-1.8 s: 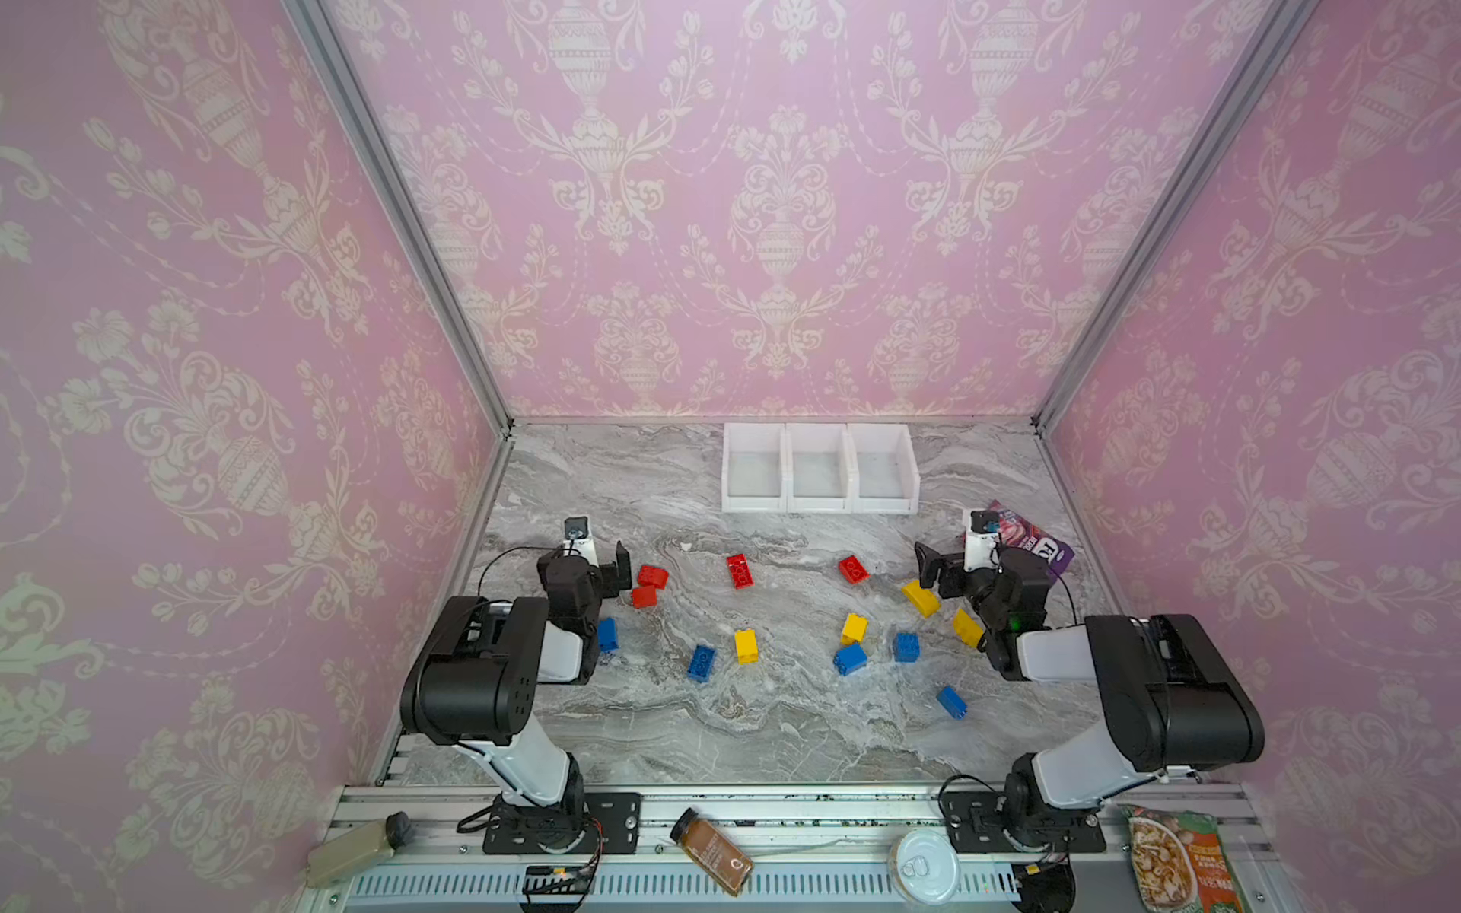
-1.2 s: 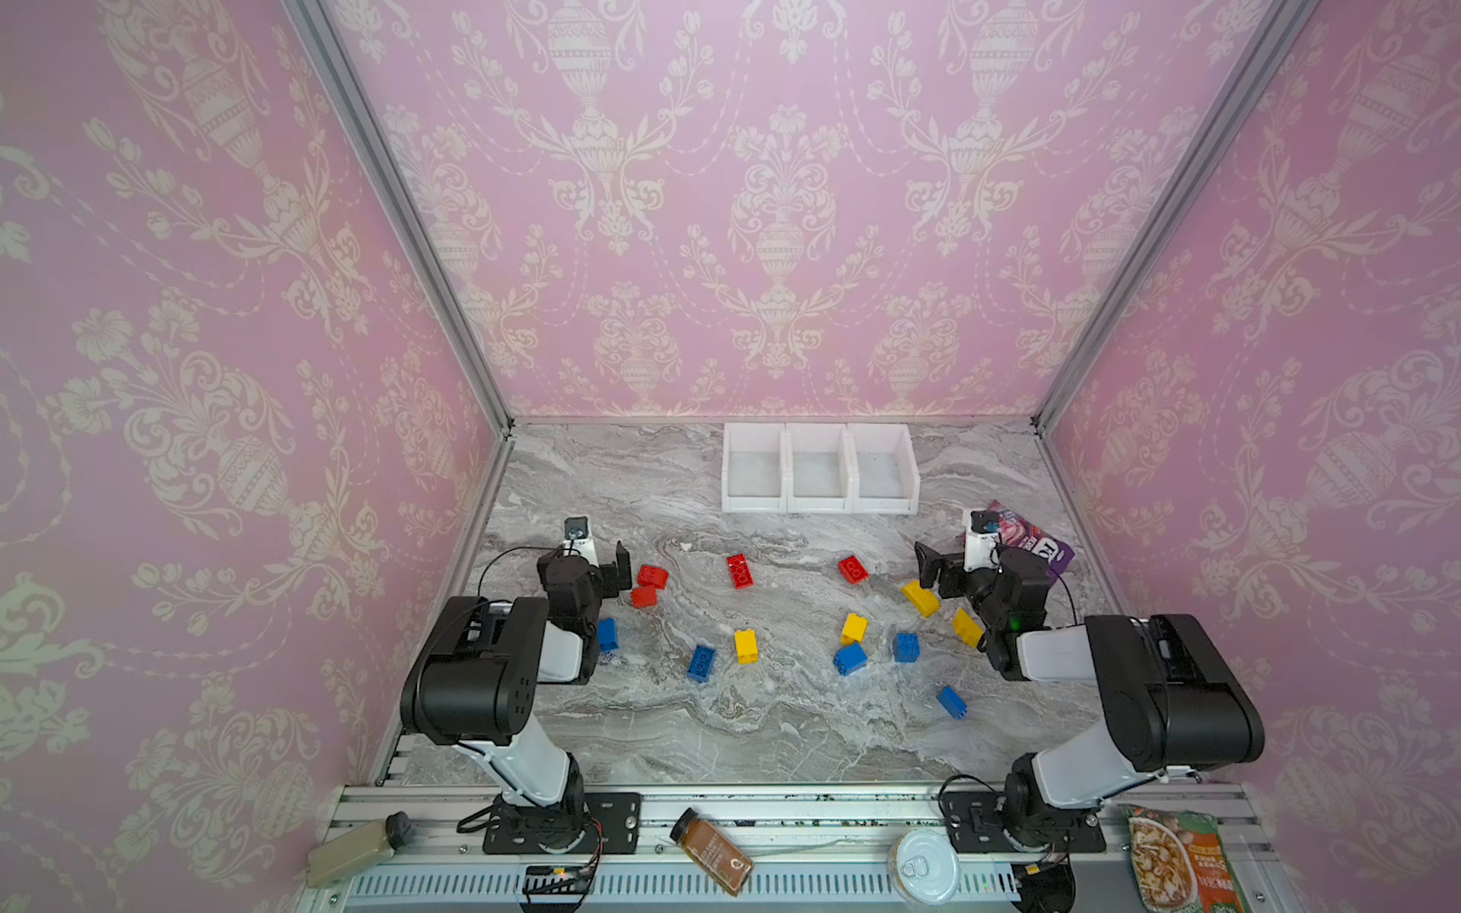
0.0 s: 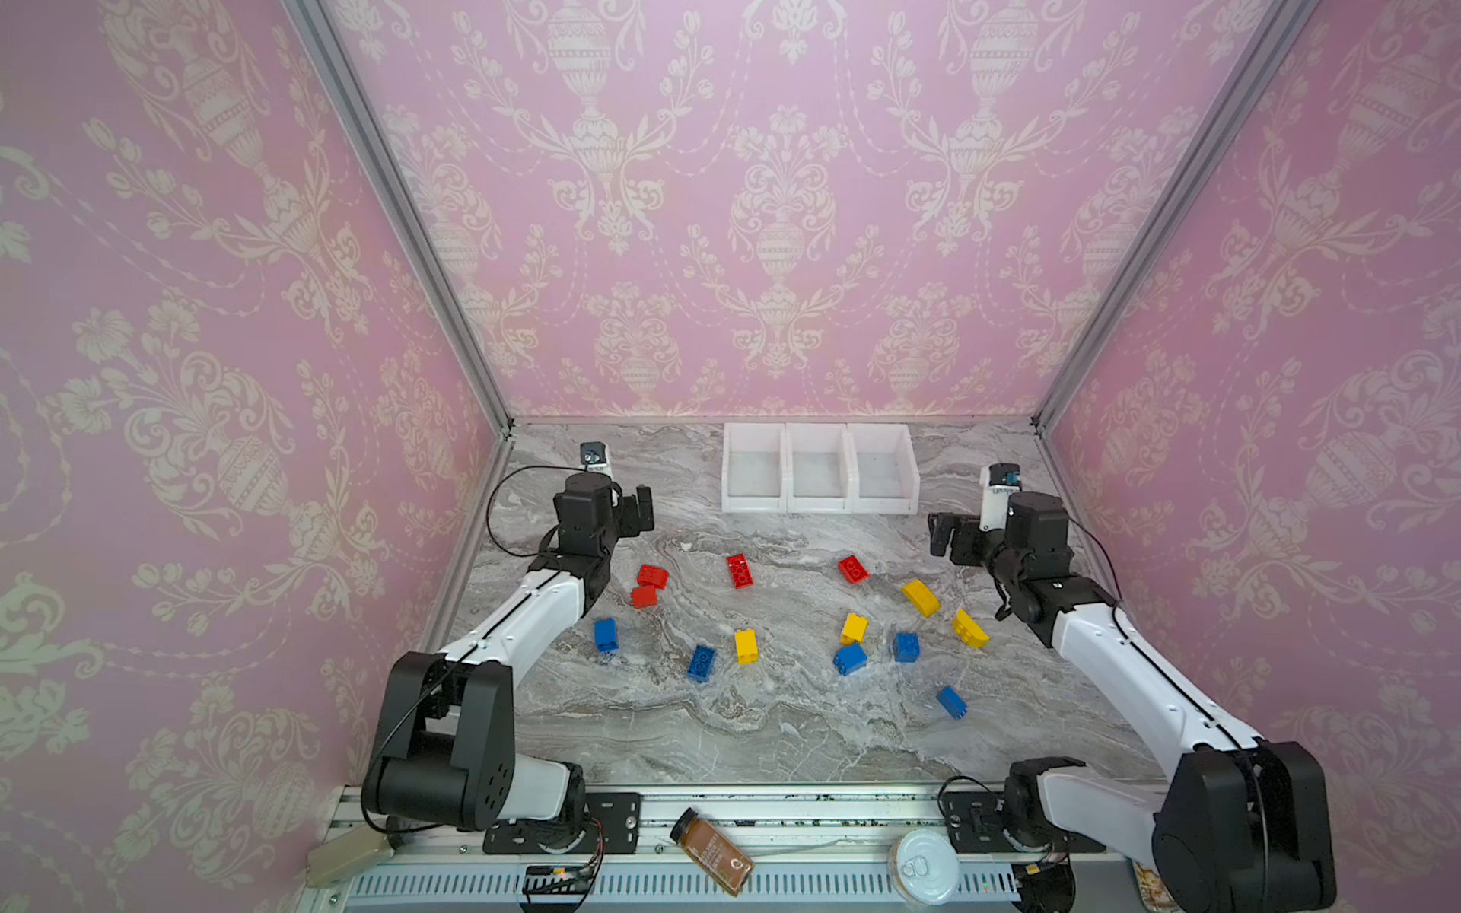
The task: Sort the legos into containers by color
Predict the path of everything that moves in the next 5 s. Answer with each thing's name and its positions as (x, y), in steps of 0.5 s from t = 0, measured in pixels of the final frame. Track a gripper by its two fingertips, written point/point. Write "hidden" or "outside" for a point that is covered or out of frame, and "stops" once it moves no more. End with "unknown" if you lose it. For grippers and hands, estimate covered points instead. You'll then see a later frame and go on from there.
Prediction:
red lego brick: (851, 568) (851, 568) (851, 568) (851, 568) hidden hidden hidden hidden (888, 486) stops
robot's left gripper: (585, 494)/(643, 490) (640, 532)/(691, 524) (650, 543)/(700, 535) stops
robot's right gripper: (929, 517)/(986, 521) (845, 563)/(894, 555) (838, 572)/(872, 561) (841, 575)/(866, 567) (845, 573)/(861, 567) (856, 503)/(873, 500) (875, 462)/(891, 462) (869, 481)/(886, 481) (866, 482)/(891, 483) (866, 488)/(908, 488) (887, 572)/(933, 571)

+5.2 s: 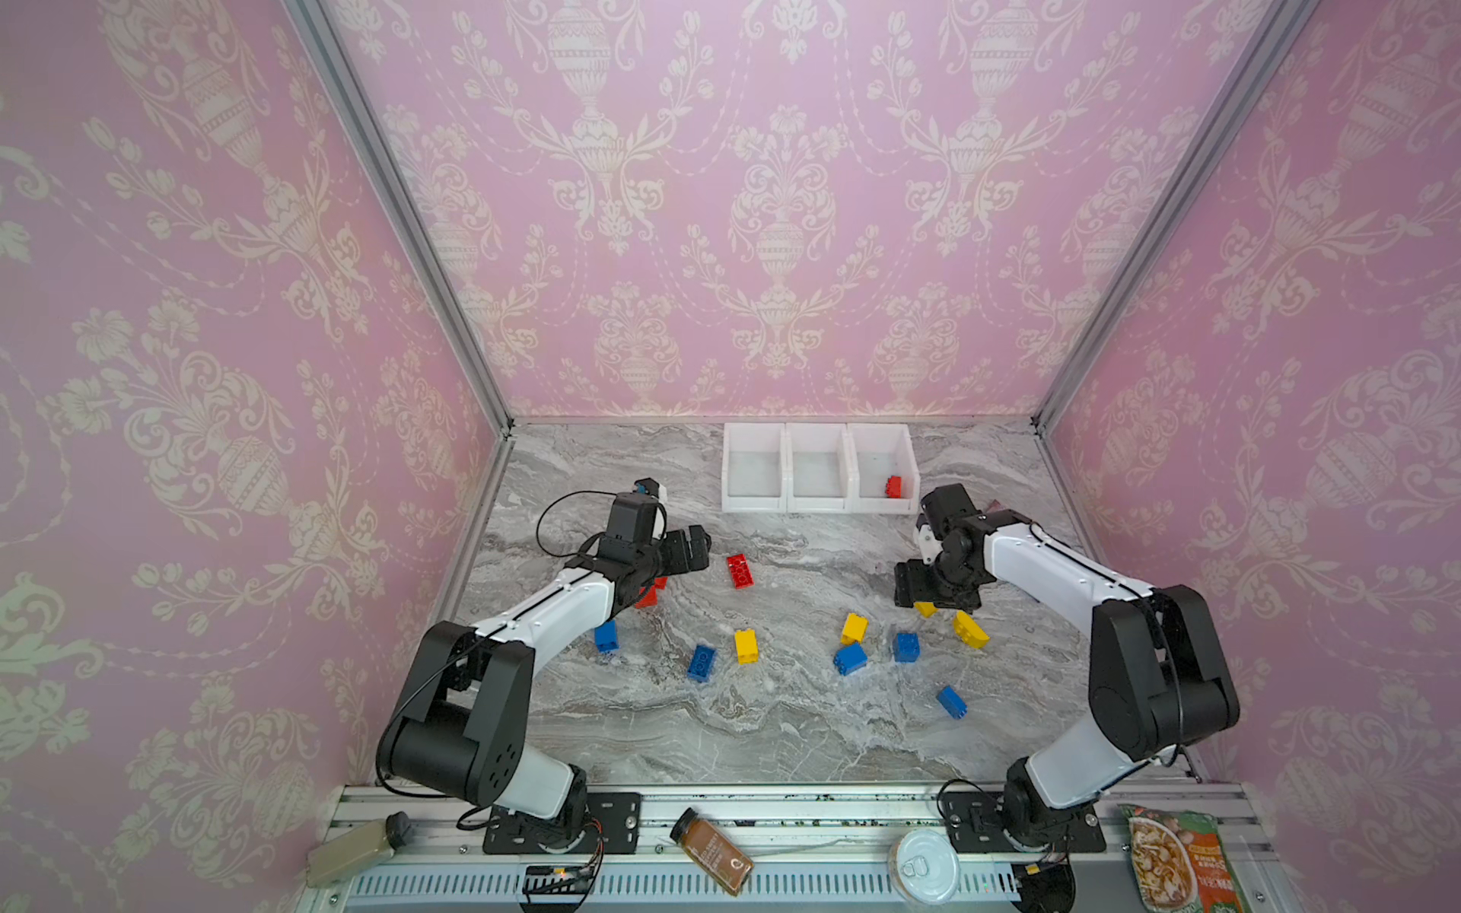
yellow lego brick: (920, 596) (920, 596) (920, 597) (908, 587) (858, 518) (815, 470) (813, 484) stops
robot's left gripper: (660, 549)/(710, 541) (661, 551)/(710, 544) (661, 551)/(710, 544) (661, 551)/(710, 543) (661, 550)/(710, 542) (659, 550)/(708, 542) (659, 550)/(708, 542) (659, 550)/(708, 542) (658, 553)/(707, 544) (645, 567)/(695, 556) (630, 572)/(679, 558)
robot's right gripper: (897, 601)/(941, 603) (896, 596)/(940, 596) (897, 599)/(930, 599) (904, 599)/(921, 598) (851, 515)/(867, 514) (807, 466)/(822, 465) (805, 482)/(828, 481) (804, 483)/(836, 481) (785, 496)/(827, 489) (725, 563)/(763, 548) (721, 578)/(753, 564)

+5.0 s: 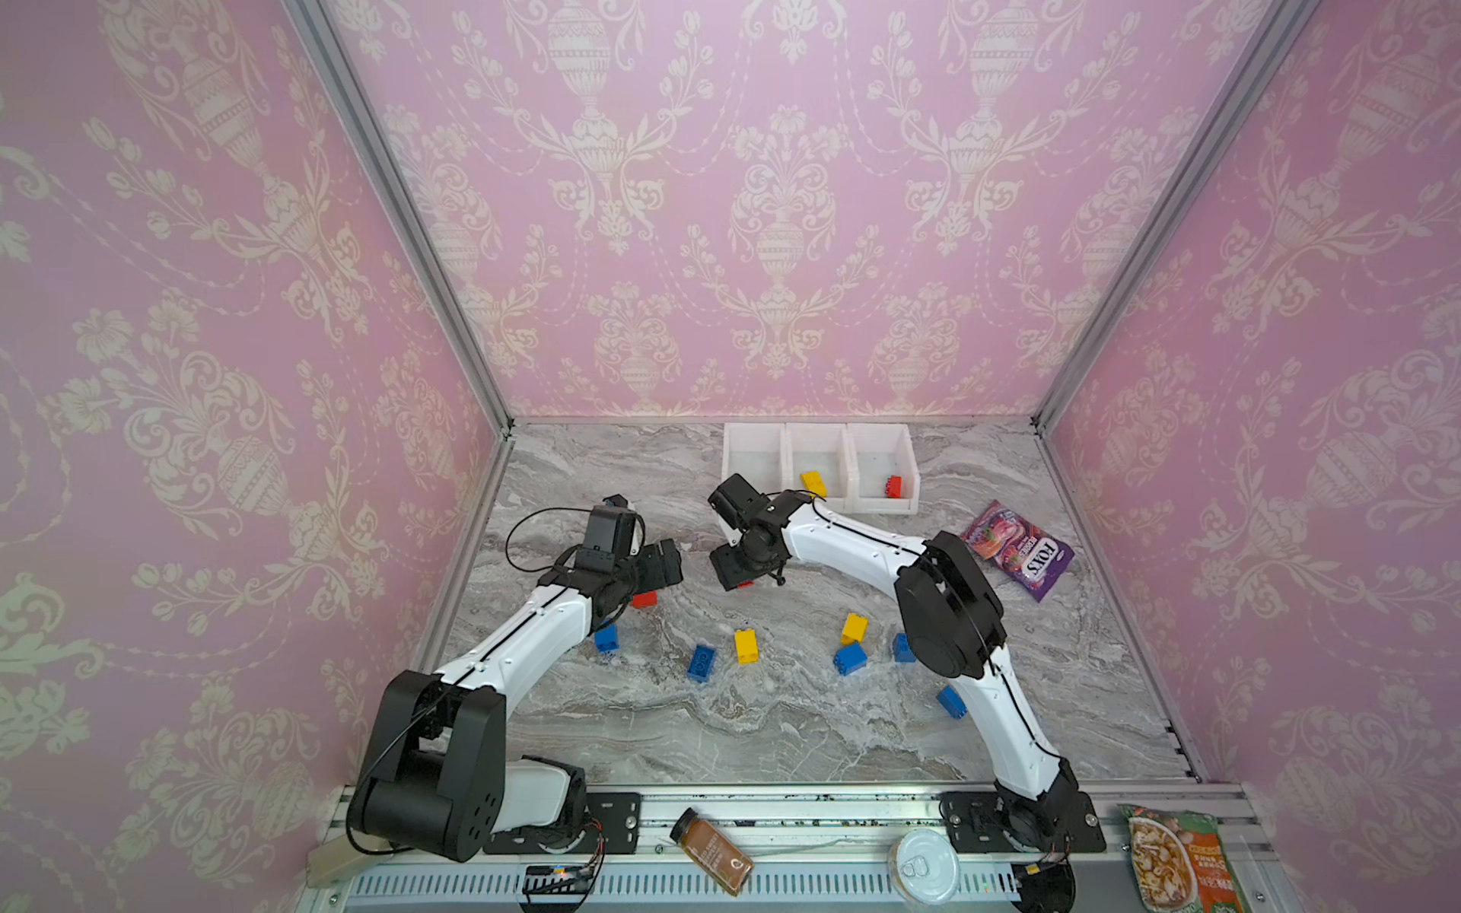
long red lego brick: (740, 568) (740, 568) (743, 570) (779, 536) (841, 484) (870, 460) (873, 468) (875, 482) stops
robot's right gripper: (721, 578)/(753, 564) (725, 571)/(747, 561) (729, 569)/(744, 562) (765, 524)/(782, 519) (832, 477)/(850, 475) (861, 449)/(879, 449) (865, 459)/(881, 459) (867, 467)/(887, 468) (864, 467)/(887, 469) (857, 461)/(895, 463) (795, 469)/(837, 465)

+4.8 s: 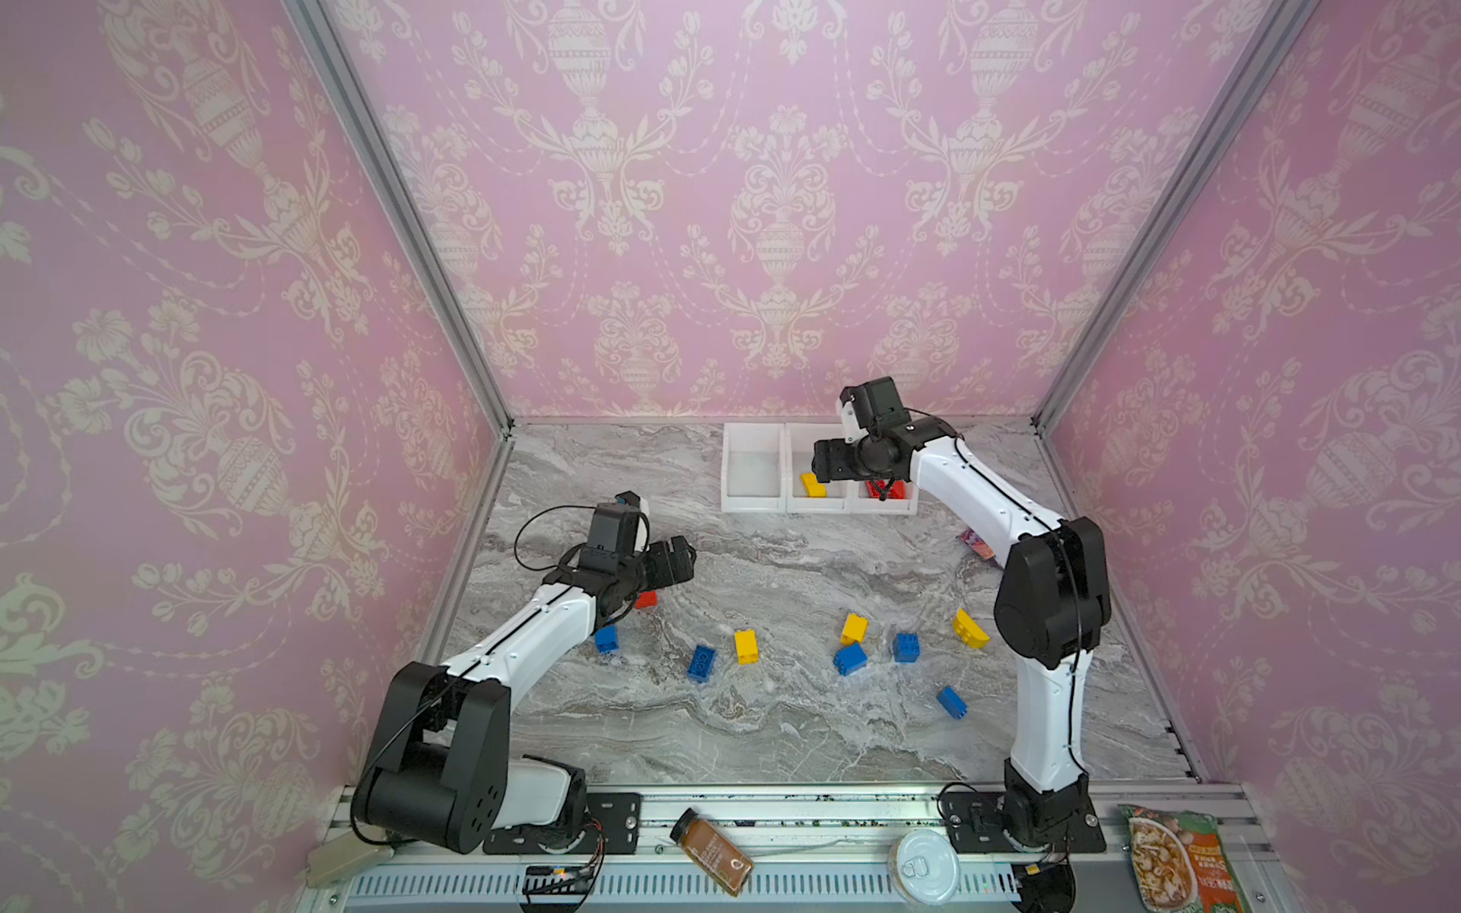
white three-compartment tray: (819, 468) (819, 468) (816, 469) (803, 477) (783, 507) (774, 525) (778, 523) (789, 512) (796, 502) stops
yellow lego brick: (813, 484) hidden hidden hidden hidden (778, 541) (781, 539) (787, 528) stops
robot's left gripper: (648, 567)/(694, 555) (648, 566)/(694, 554) (648, 565)/(695, 554) (649, 564)/(695, 553) (648, 564)/(695, 552) (647, 562)/(694, 550) (677, 570)/(706, 562) (694, 528)/(708, 524) (698, 506)/(712, 503) (659, 517)/(704, 508) (627, 568)/(675, 559)
robot's right gripper: (815, 465)/(859, 463) (769, 476)/(808, 473) (755, 496)/(793, 491) (738, 507)/(775, 500) (721, 549)/(760, 540) (714, 529)/(755, 519) (749, 527)/(793, 516) (777, 542)/(822, 534) stops

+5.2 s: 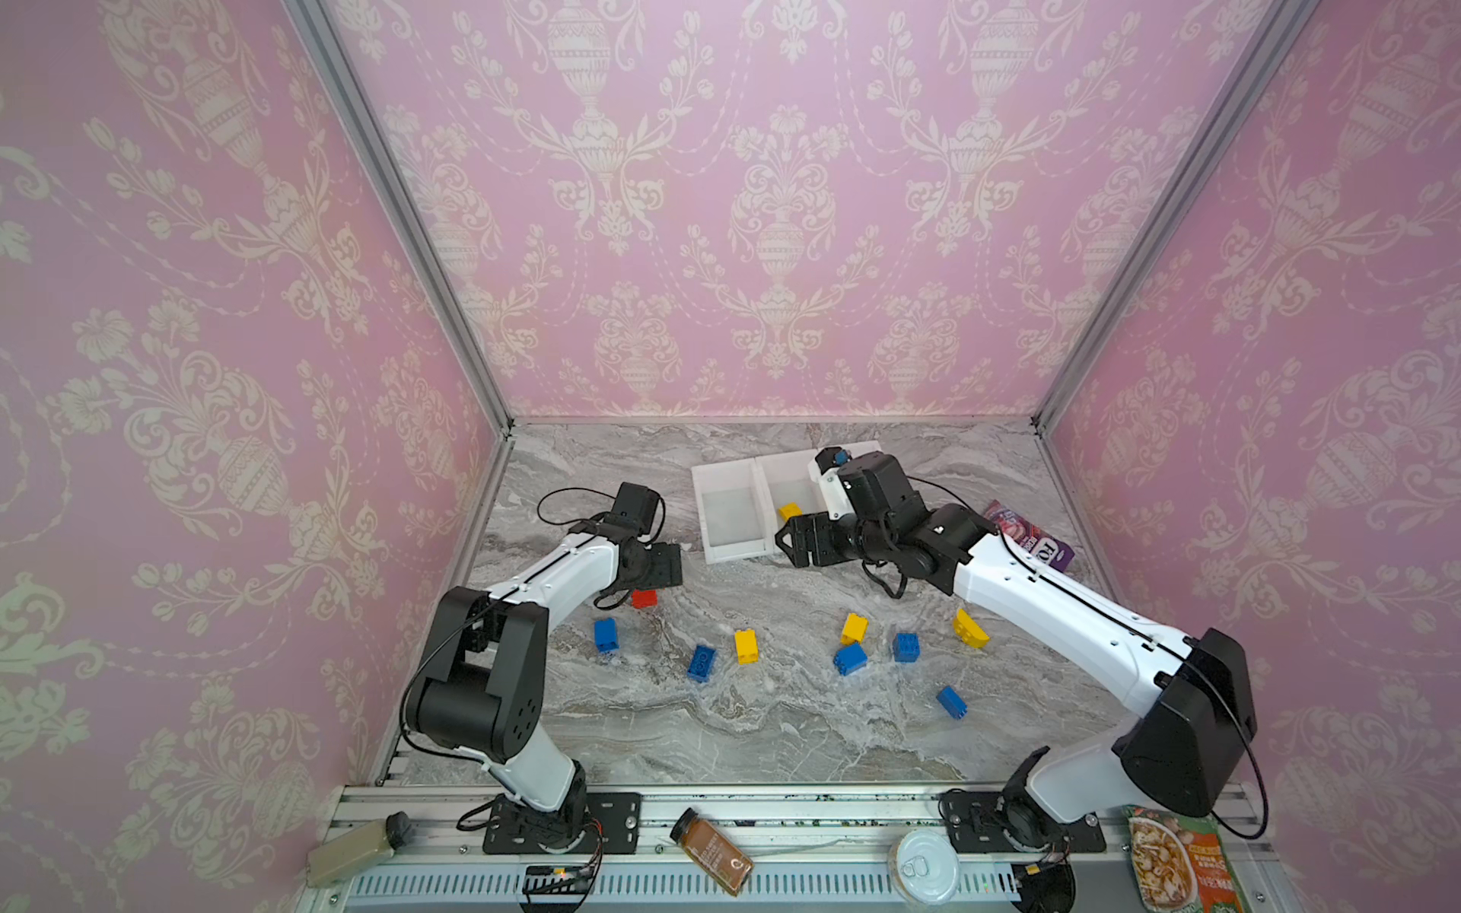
small red lego brick: hidden (653, 575) (653, 575) (653, 575) (658, 577) (676, 581) stops
robot's left gripper: (626, 580)/(674, 573) (630, 561)/(673, 563) (637, 570)/(674, 573) (642, 576)/(671, 579) (648, 575)/(672, 577) (661, 578)/(691, 582) (646, 561)/(687, 565) (665, 578)/(693, 553) (669, 574)/(689, 542) (668, 597)/(687, 562) (668, 591)/(684, 561)
robot's right gripper: (777, 539)/(823, 530) (776, 540)/(822, 532) (778, 541)/(824, 532) (778, 541)/(824, 532) (781, 546)/(827, 537) (783, 544)/(830, 536) (787, 543)/(833, 535) (797, 535)/(844, 529) (821, 535)/(870, 530) (830, 539)/(881, 535) (829, 544)/(880, 540)

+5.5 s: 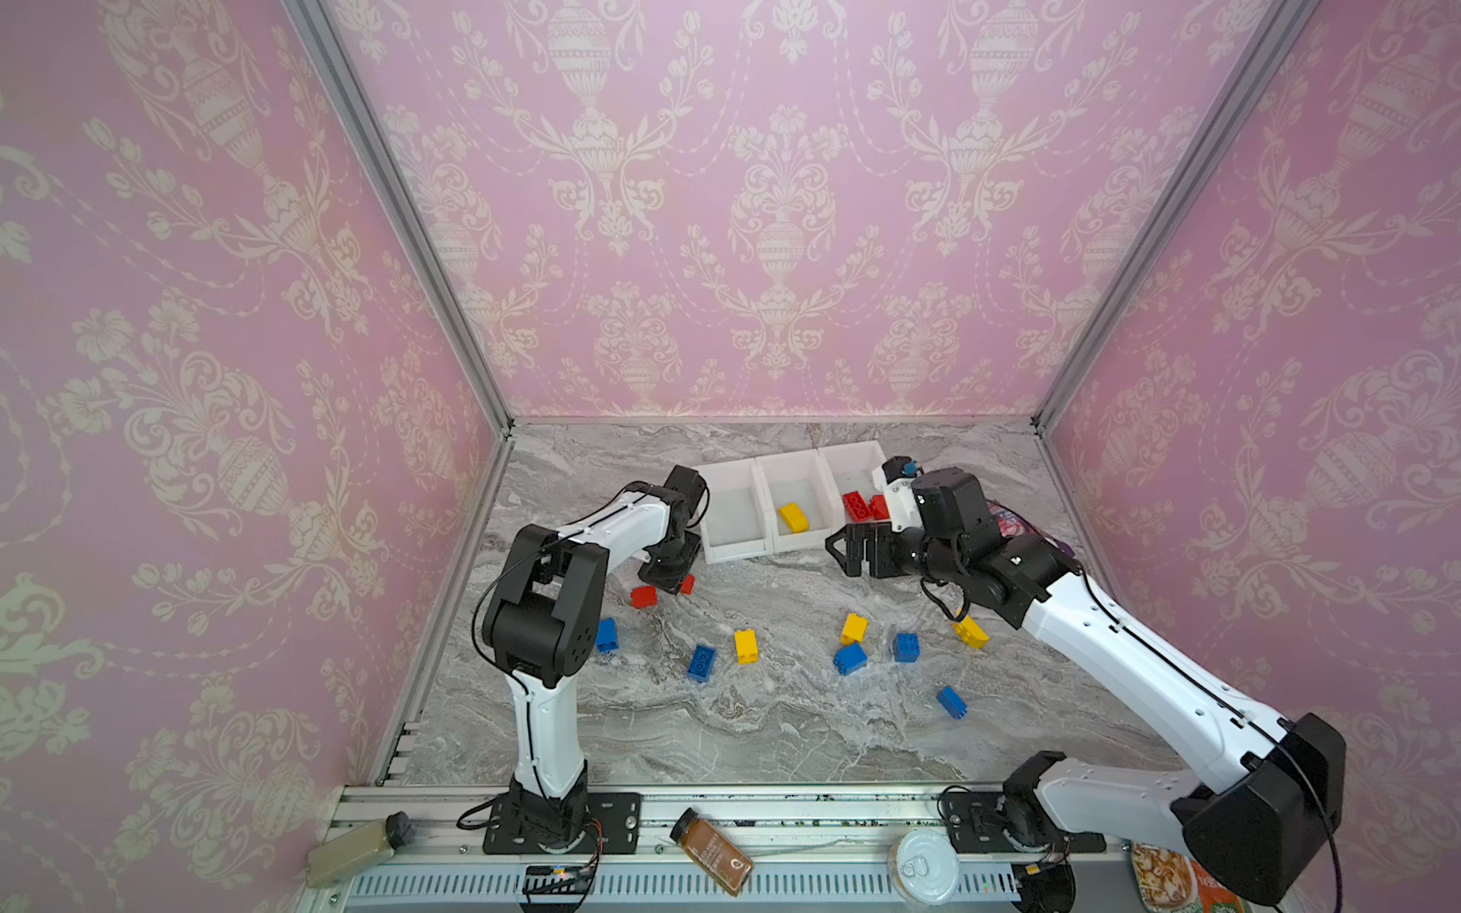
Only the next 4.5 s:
small red lego brick: (683, 582) (680, 574) (676, 564) (751, 492) (845, 475) (863, 497) (865, 505) stops
robot's left gripper: (669, 591)/(681, 568) (671, 590)/(679, 575) (661, 567)/(672, 551) (733, 481)/(749, 469) (840, 458)/(857, 451) (849, 487)/(865, 482) (844, 488)/(875, 480) (824, 482)/(874, 473) (752, 485)/(802, 471) (693, 518)/(748, 506)
robot's right gripper: (827, 543)/(878, 539) (827, 547)/(878, 543) (829, 553)/(880, 549) (847, 574)/(898, 576) (862, 579)/(914, 582) (866, 582)/(919, 585) (868, 581)/(920, 585) (870, 586)/(924, 592) (882, 608)/(938, 615) (888, 619)/(940, 623)

